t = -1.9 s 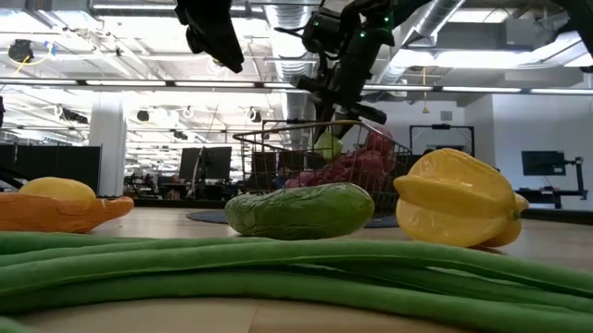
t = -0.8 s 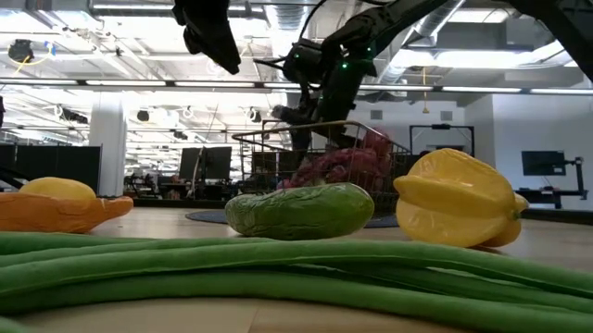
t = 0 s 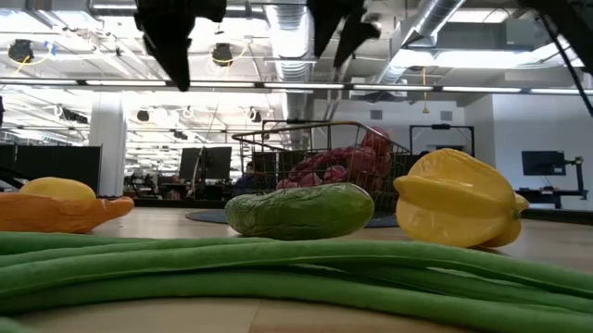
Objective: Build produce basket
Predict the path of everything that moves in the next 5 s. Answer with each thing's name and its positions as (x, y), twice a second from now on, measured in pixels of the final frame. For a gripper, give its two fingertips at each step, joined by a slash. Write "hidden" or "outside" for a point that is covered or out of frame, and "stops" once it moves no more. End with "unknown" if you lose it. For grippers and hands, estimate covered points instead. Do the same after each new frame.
orange carrot: (52, 213) (52, 213) (52, 213) (52, 213) (52, 213) (55, 212) (68, 209) (82, 205) (123, 173) (255, 62) (301, 100)
robot's left gripper: (184, 91)/(184, 87) (147, 77)/(158, 70) (74, 144)/(83, 140) (59, 164)/(78, 163) (49, 188)/(70, 191) (54, 218)/(79, 220) (68, 217)/(93, 219) (61, 237)/(78, 243) (143, 187)/(145, 188) (276, 58)/(278, 57) (310, 105)/(311, 105)
robot's right gripper: (318, 61)/(337, 70) outside outside outside outside outside outside outside outside outside outside

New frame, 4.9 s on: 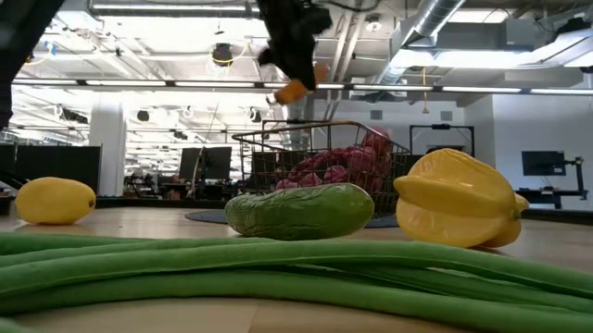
orange carrot: (298, 87) (312, 152) (304, 167) (298, 172) (292, 178) (296, 185) (308, 187) hidden hidden hidden hidden
robot's left gripper: (308, 91)/(310, 91) (322, 156)/(323, 156) (321, 170)/(322, 170) (314, 171)/(315, 171) (300, 186)/(301, 185) (305, 183)/(310, 182) (312, 130)/(320, 125) (288, 73)/(279, 63) (272, 115)/(247, 110) (267, 143)/(232, 145) (284, 153)/(261, 156)

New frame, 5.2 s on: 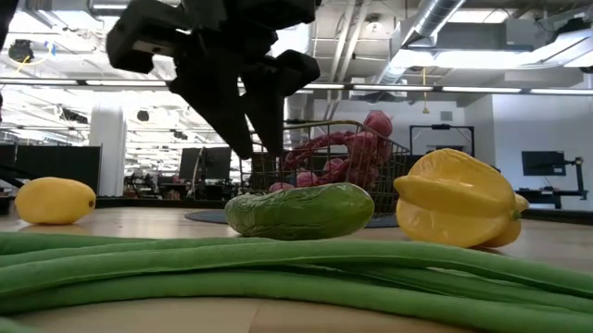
green cucumber: (299, 212) (299, 212) (300, 211) (308, 212) (315, 215) (306, 216) (301, 216) (304, 206) (307, 197) (311, 160) (315, 103)
robot's left gripper: (275, 156)/(248, 158) (261, 177)/(232, 181) (274, 180)/(244, 185) (259, 201)/(228, 208) (275, 196)/(255, 200) (262, 200)/(250, 200) (261, 201)/(238, 200) (254, 240)/(229, 245) (282, 212)/(274, 213) (280, 116)/(276, 114) (285, 48)/(286, 47)

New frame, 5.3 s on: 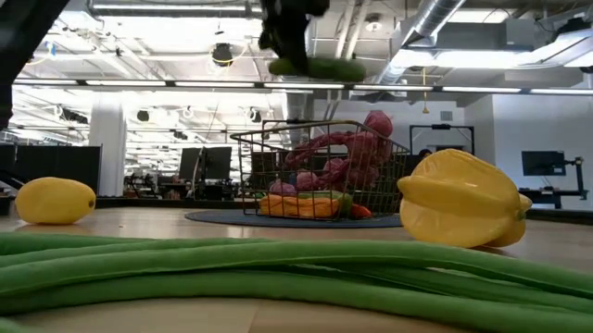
green cucumber: (318, 69) (310, 131) (308, 164) (307, 171) (307, 178) stops
robot's left gripper: (299, 75)/(301, 73) (294, 139)/(297, 137) (292, 164)/(295, 162) (288, 166)/(297, 161) (292, 151)/(298, 146) (206, 60)/(212, 57) (116, 64)/(112, 61) (64, 158)/(40, 155) (76, 143)/(57, 138) (77, 159)/(45, 154) (81, 197)/(39, 198)

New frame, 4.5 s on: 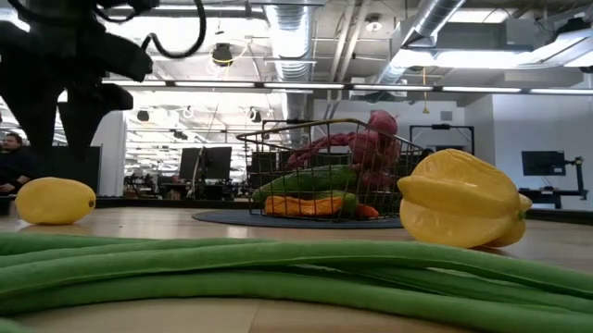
yellow mango: (56, 201) (49, 201) (120, 158) (210, 105) (284, 70) (293, 110) (301, 150) (310, 173) (313, 179) stops
robot's left gripper: (77, 159)/(45, 154) (81, 197)/(39, 198) (63, 209)/(40, 211) (179, 135)/(172, 132) (289, 71)/(293, 68) (302, 152)/(307, 151) (309, 163)/(313, 164) (300, 163)/(311, 162) (267, 70)/(280, 58) (195, 21)/(200, 1) (190, 22)/(193, 5)
robot's right gripper: outside outside outside outside outside outside outside outside outside outside/(460, 2) (447, 49)/(493, 71)

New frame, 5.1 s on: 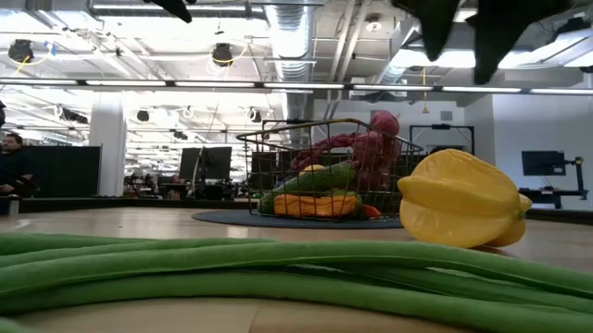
orange carrot: (314, 204) (314, 204) (314, 204) (314, 204) (314, 204) (314, 204) (314, 204) (314, 204) (314, 204) (321, 207) (327, 208)
yellow starfruit: (463, 199) (463, 199) (463, 199) (463, 199) (463, 199) (441, 154) (403, 80) (371, 31) (342, 117) (329, 155) (332, 151)
robot's right gripper: (433, 62)/(484, 85) (433, 125)/(484, 137) (418, 133)/(460, 140) (412, 135)/(439, 141) (424, 161)/(452, 165) (423, 201)/(445, 201) (391, 76)/(393, 78) (358, 22)/(358, 23) (329, 111)/(329, 111) (316, 157)/(317, 157) (316, 120)/(330, 124)

